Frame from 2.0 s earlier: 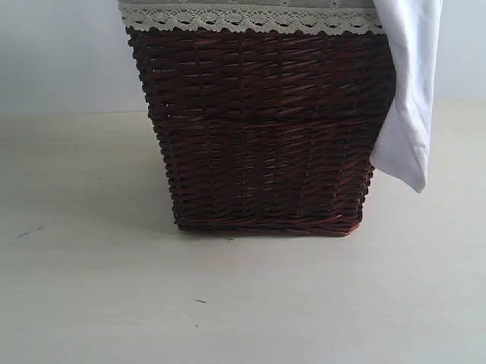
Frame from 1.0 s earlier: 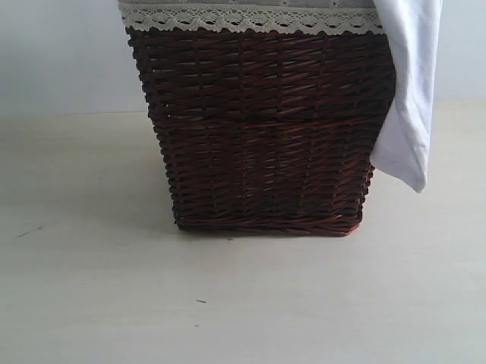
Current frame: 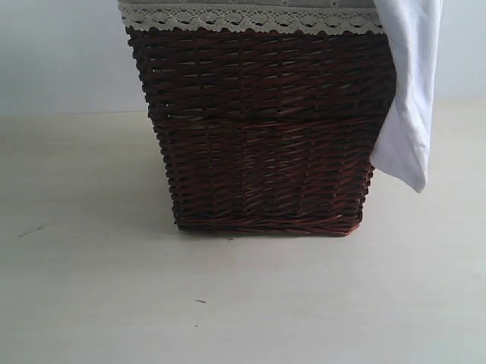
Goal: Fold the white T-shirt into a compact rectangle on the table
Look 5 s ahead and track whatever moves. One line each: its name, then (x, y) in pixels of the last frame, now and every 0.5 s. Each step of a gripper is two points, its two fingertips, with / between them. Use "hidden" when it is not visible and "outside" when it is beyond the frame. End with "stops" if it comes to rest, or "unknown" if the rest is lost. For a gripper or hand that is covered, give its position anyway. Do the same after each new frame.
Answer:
white T-shirt with red lettering: (409, 87) (392, 91) (408, 76) (424, 61) hidden (402, 30) (390, 77) (385, 113) (411, 66) hidden (387, 155)
dark brown wicker basket: (265, 112) (261, 114) (260, 111) (258, 108) stops
robot's right gripper: outside (410, 19)/(468, 10) (382, 28)/(435, 15) outside outside outside outside outside outside stops

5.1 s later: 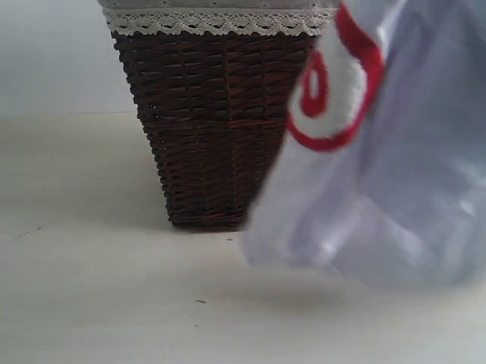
white T-shirt with red lettering: (387, 155) (361, 190) (228, 183) (162, 210) (163, 261) (199, 304) (185, 302) stops
robot's right gripper: outside outside outside outside (269, 182)/(272, 177) (332, 258)/(341, 237) (301, 245)/(327, 191) (282, 145)/(308, 115) (328, 58)/(329, 58) (352, 54)/(352, 54) (339, 49)/(340, 48)

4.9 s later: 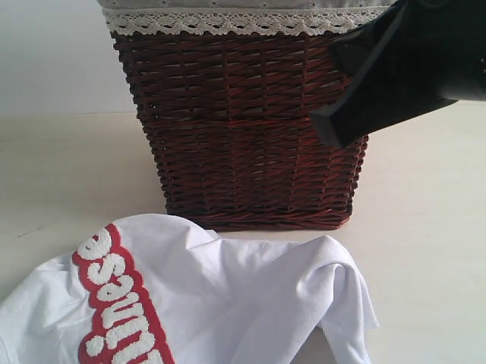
white T-shirt with red lettering: (187, 302) (187, 302) (187, 302) (187, 302) (166, 299) (145, 296) (119, 293) (114, 292) (112, 289) (103, 279) (103, 279)
dark brown wicker basket: (256, 108) (256, 108) (256, 108) (256, 108) (256, 108) (256, 108) (256, 108) (256, 108) (256, 108) (255, 105) (252, 89)
robot's left gripper: outside (36, 302)/(71, 302) (28, 357)/(62, 356) (20, 346)/(27, 346) (49, 337)/(56, 336) (54, 269)/(56, 269) (10, 228)/(38, 223) outside/(27, 253) outside outside outside
robot's right gripper: (338, 49)/(339, 48) (397, 37)/(397, 37) (392, 46)/(392, 46) (390, 51)/(390, 51) (384, 57)/(384, 57) (384, 57)/(384, 57) (384, 57)/(384, 57) (384, 57)/(384, 57) (375, 57)/(375, 57) (292, 102)/(292, 101) (265, 102)/(265, 102)

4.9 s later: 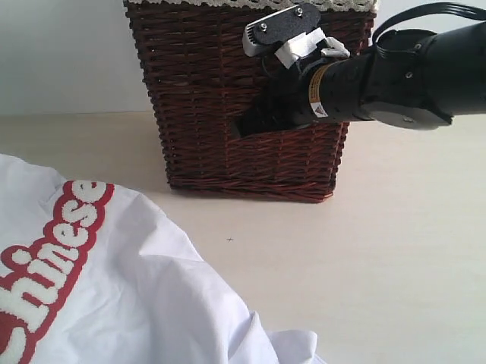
white T-shirt with red lettering: (103, 279) (103, 279) (101, 256) (95, 220) (137, 178) (113, 261) (102, 294) stops
dark brown wicker basket: (249, 90) (263, 84) (272, 80) stops
robot's left gripper: outside outside outside outside outside outside outside outside outside (2, 86)/(3, 86) (16, 98)/(17, 98)
robot's right gripper: (257, 106)/(258, 106) (305, 102)/(305, 102) (315, 84)/(316, 84) (331, 53)/(336, 51) (344, 65)/(349, 64) (346, 70)/(351, 68) (341, 84)/(346, 83) (320, 107)/(324, 105) (219, 174)/(220, 174) (145, 219)/(145, 219) (182, 209)/(182, 209)

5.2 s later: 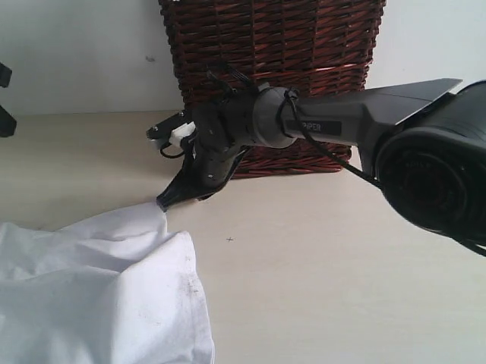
white T-shirt with red lettering: (102, 294) (102, 294) (102, 294) (102, 294) (102, 294) (102, 293) (102, 290) (101, 287) (95, 281) (90, 274) (89, 273)
robot's left gripper: (34, 124)/(34, 124) (117, 186)/(124, 188) (135, 219)/(145, 221) (134, 206)/(134, 206) (159, 225)/(159, 225) (135, 223)/(135, 223) (142, 195)/(142, 195) (138, 205)/(138, 206) (126, 203)/(126, 203) (134, 181)/(135, 181) (111, 182)/(112, 182)
robot's right gripper: (198, 197)/(198, 197) (202, 181)/(202, 181) (160, 355)/(161, 354) (199, 308)/(199, 308) (183, 362)/(183, 362) outside outside outside stops

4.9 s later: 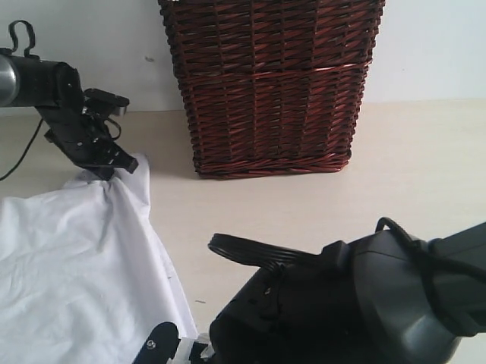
white T-shirt with red lettering: (90, 273) (89, 275) (93, 275) (93, 275) (93, 275) (93, 273) (93, 260) stops
robot's left gripper: (127, 177)/(128, 177) (109, 145)/(113, 145) (11, 148)/(23, 148) outside outside outside outside outside outside outside outside
robot's right gripper: outside outside (166, 253)/(166, 253) (149, 231)/(149, 231) (166, 232)/(167, 232) (167, 233)/(167, 233) (189, 217)/(189, 217) (190, 226)/(190, 226) (190, 219)/(190, 219) (241, 152)/(241, 152) (240, 151)/(240, 150)

